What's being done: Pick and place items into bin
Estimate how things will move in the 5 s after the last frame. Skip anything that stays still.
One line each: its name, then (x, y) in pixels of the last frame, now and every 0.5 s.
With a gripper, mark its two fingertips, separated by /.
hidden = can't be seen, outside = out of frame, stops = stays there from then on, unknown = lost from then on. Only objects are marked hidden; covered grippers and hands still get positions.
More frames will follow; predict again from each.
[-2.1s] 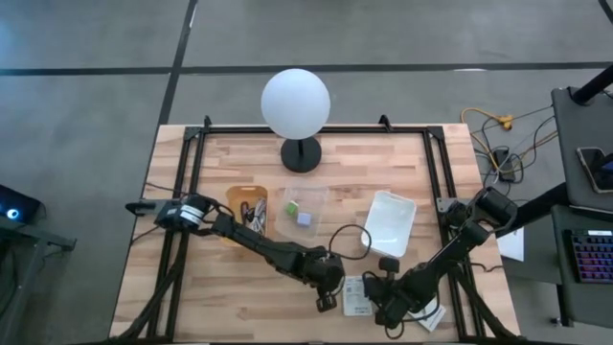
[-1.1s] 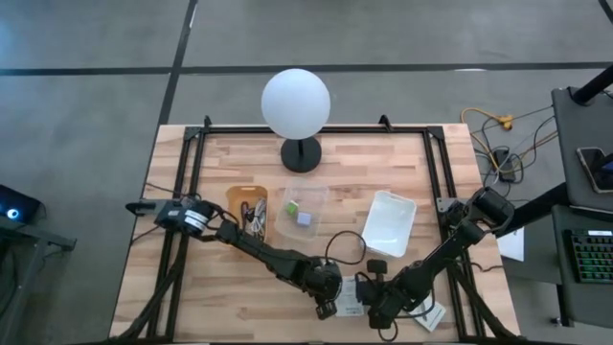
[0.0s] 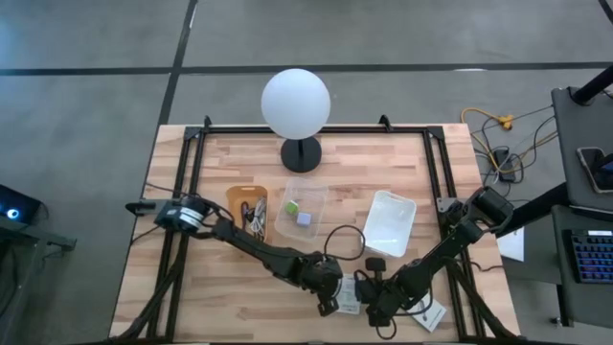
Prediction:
white product box with green sides: (346, 294) (341, 293) (336, 292) (336, 292) (336, 292) (334, 291) (329, 288) stops
robot's left gripper: (337, 289)/(337, 289) (328, 290)/(328, 290) (325, 283)/(325, 283) stops
robot's right gripper: (362, 293)/(362, 293) (362, 294)/(362, 294) (357, 292)/(357, 287) (355, 296)/(355, 287) (354, 293)/(354, 284) (352, 294)/(353, 284) (342, 286)/(342, 276) (340, 287)/(341, 277) (335, 286)/(334, 274) (335, 277)/(333, 263) (334, 279)/(331, 265)

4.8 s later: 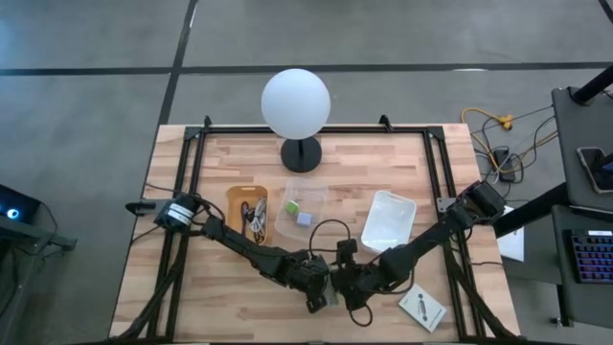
white product box with green sides: (330, 286) (331, 283) (333, 282) (336, 281) (339, 280) (342, 280) (344, 280) (347, 281) (349, 282) stops
robot's left gripper: (324, 286)/(324, 286) (328, 279)/(328, 279) (330, 271)/(330, 271) (331, 269)/(331, 269) (333, 269)/(333, 269) (337, 267)/(337, 267) (340, 272)/(340, 272) stops
robot's right gripper: (333, 279)/(331, 265) (335, 279)/(332, 265) (338, 280)/(335, 266) (341, 279)/(339, 265) (345, 278)/(344, 263) (350, 277)/(348, 263) (351, 275)/(349, 261) (355, 273)/(348, 262) (355, 273)/(349, 261) (354, 275)/(346, 264) (354, 275)/(345, 265)

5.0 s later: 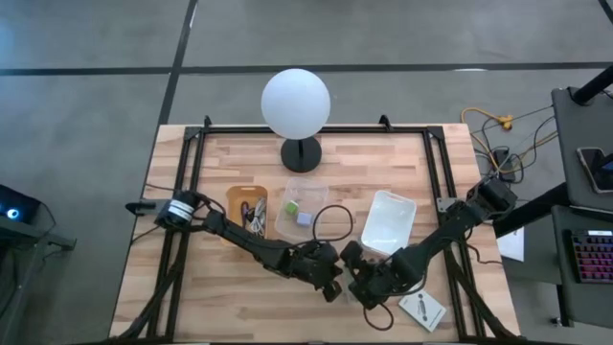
white product box with green sides: (351, 284) (351, 284) (349, 284) (351, 267) (373, 227) (401, 207) (398, 215) (391, 224) (393, 228) (394, 232) (395, 233)
robot's left gripper: (343, 270)/(343, 270) (341, 272)/(341, 272) (338, 276)/(338, 276) (325, 270)/(325, 270) (307, 241)/(307, 241) (307, 235)/(307, 235) (303, 235)/(303, 235) (302, 234)/(302, 234) (303, 230)/(303, 230) (303, 228)/(303, 228) (304, 224)/(304, 224)
robot's right gripper: (354, 275)/(345, 265) (357, 282)/(347, 274) (354, 281)/(347, 275) (353, 275)/(352, 273) (365, 227)/(367, 226) (408, 207)/(410, 208) (396, 213)/(398, 214) (392, 223)/(394, 224) (390, 226)/(398, 229) (394, 233)/(408, 235) (411, 234)/(423, 225)

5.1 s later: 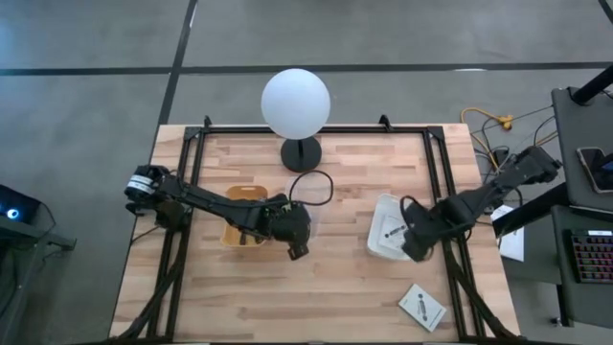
white product box with green sides: (422, 308) (422, 308) (422, 308) (422, 308) (399, 327) (392, 333) (391, 333) (387, 330) (367, 317) (347, 305) (333, 296)
robot's left gripper: (304, 224)/(304, 224) (318, 230)/(318, 230) (318, 234)/(318, 234) (319, 247)/(319, 247) (321, 249)/(321, 249) (321, 251)/(321, 251) (320, 254)/(320, 254) (316, 260)/(316, 260) (314, 263)/(314, 263) (312, 272)/(312, 272) (308, 286)/(308, 286)
robot's right gripper: (415, 242)/(424, 232) (445, 285)/(450, 277) (442, 288)/(442, 288) (440, 297)/(440, 297) (425, 304)/(425, 304) (428, 315)/(428, 315) outside outside (353, 284)/(353, 284) (375, 313)/(375, 313) (345, 294)/(345, 294)

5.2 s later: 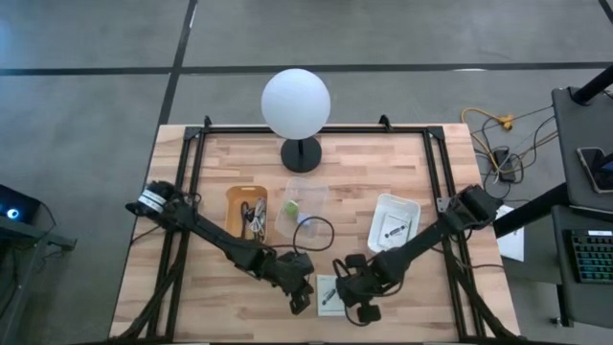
white product box with green sides: (331, 295) (331, 295) (330, 295) (330, 296) (330, 296) (324, 296) (319, 295) (320, 297) (329, 301) stops
robot's left gripper: (314, 291)/(314, 291) (325, 300)/(325, 300) (320, 296)/(320, 296) (321, 295)/(321, 295) (316, 296)/(316, 296) (316, 295)/(316, 295) (319, 289)/(319, 289) (321, 288)/(321, 288) (324, 286)/(324, 286) (323, 290)/(323, 290) (321, 296)/(321, 296)
robot's right gripper: (352, 295)/(352, 295) (350, 297)/(350, 297) (346, 298)/(346, 298) (349, 296)/(349, 296) (353, 294)/(353, 293) (336, 291)/(335, 285) (333, 284)/(327, 276) (330, 275)/(324, 268) (331, 278)/(325, 270) (364, 307)/(359, 300) (356, 313)/(352, 305)

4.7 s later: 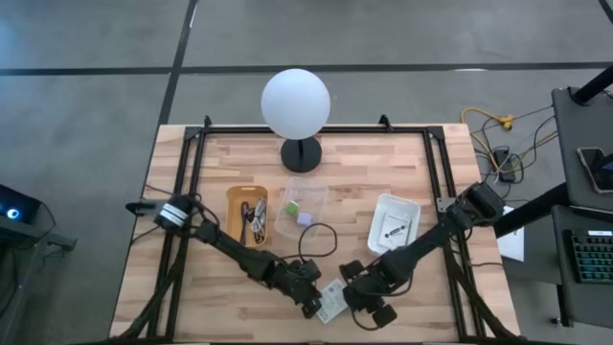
robot's right gripper: (362, 308)/(357, 301) (352, 305)/(347, 297) (354, 298)/(351, 286) (349, 292)/(346, 279) (352, 299)/(347, 288) (354, 298)/(349, 288) (344, 285)/(339, 277) (343, 280)/(340, 272) (350, 294)/(350, 285) (345, 287)/(344, 279) (342, 287)/(341, 278)

